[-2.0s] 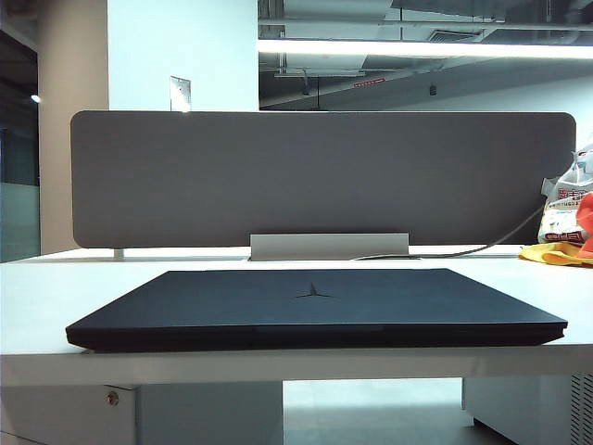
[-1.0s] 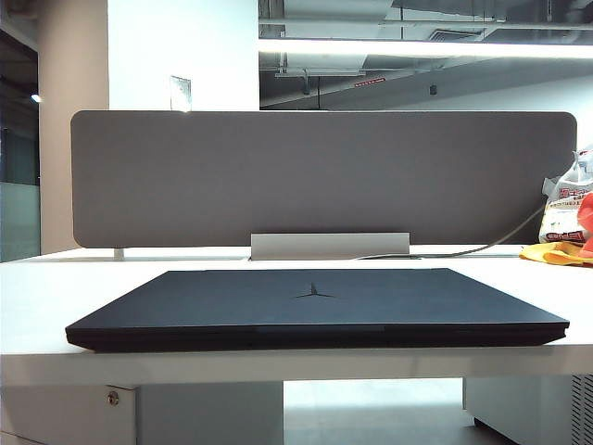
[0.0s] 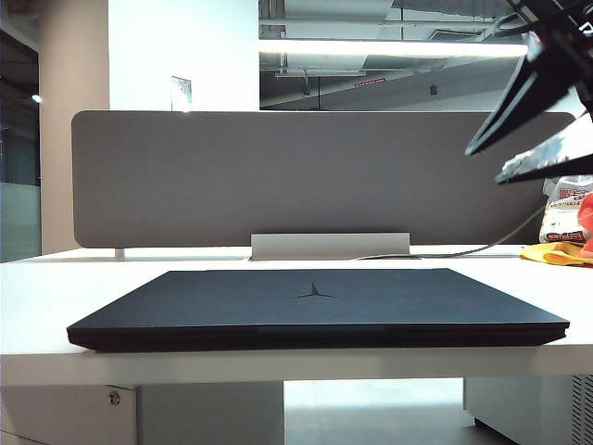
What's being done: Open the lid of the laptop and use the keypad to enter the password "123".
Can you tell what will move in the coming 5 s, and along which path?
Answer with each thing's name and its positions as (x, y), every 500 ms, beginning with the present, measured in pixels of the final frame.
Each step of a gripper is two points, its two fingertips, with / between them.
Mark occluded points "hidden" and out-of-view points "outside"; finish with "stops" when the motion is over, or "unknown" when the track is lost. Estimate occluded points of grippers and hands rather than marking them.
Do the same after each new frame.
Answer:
black laptop: (315, 311) (315, 311) (315, 311) (315, 311) (315, 311) (315, 311) (315, 311) (313, 303) (311, 277) (311, 265) (313, 245)
robot's left gripper: outside outside (118, 13)/(118, 13) (118, 12)/(118, 12) outside outside outside outside outside outside outside
robot's right gripper: (466, 152)/(496, 180) (401, 204)/(446, 252) (363, 247)/(409, 297) (303, 283)/(342, 341) (301, 280)/(331, 331) (298, 284)/(326, 336) (305, 286)/(333, 336) (299, 284)/(309, 301) (276, 208)/(276, 208) (292, 196)/(293, 197) (305, 183)/(305, 183)

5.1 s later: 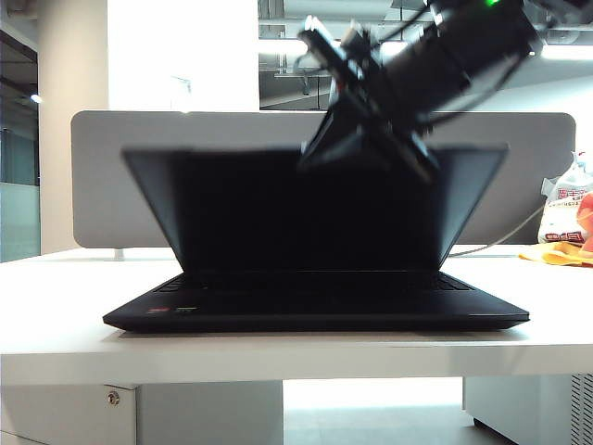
black laptop: (314, 240) (316, 220) stops
robot's right gripper: (308, 157)/(309, 157) (347, 136)/(347, 136) (360, 157)/(360, 157) (366, 142)/(366, 142) (343, 159)/(343, 159) (356, 140)/(356, 140) (352, 144)/(352, 144) (378, 195)/(378, 195) (413, 271)/(414, 271) (410, 283)/(410, 283) (417, 267)/(418, 267)

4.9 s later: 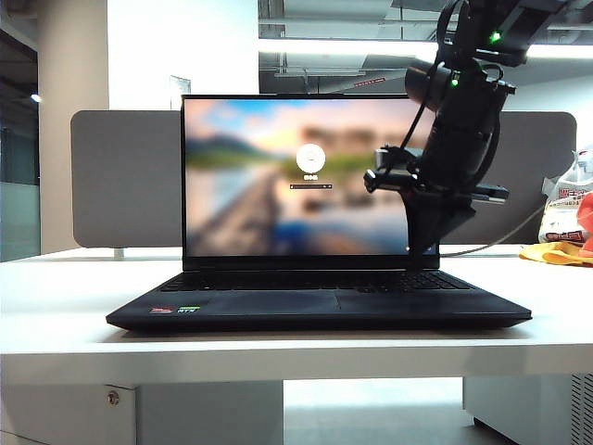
robot's right gripper: (413, 257)/(413, 257) (424, 280)/(425, 280) (432, 280)/(433, 280) (436, 275)/(437, 275) (421, 192)/(421, 192) (428, 190)/(429, 190) (426, 188)/(426, 188) (469, 189)/(469, 189) (449, 199)/(450, 199) (459, 213)/(460, 213) (459, 213)/(460, 213)

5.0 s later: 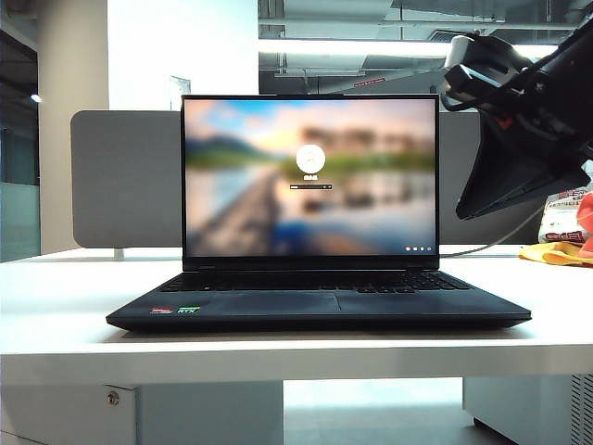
robot's right gripper: (459, 213)/(460, 213) (459, 213)/(459, 213) (459, 213)/(459, 213) (459, 213)/(459, 213) (459, 213)/(459, 213) outside outside outside outside outside outside

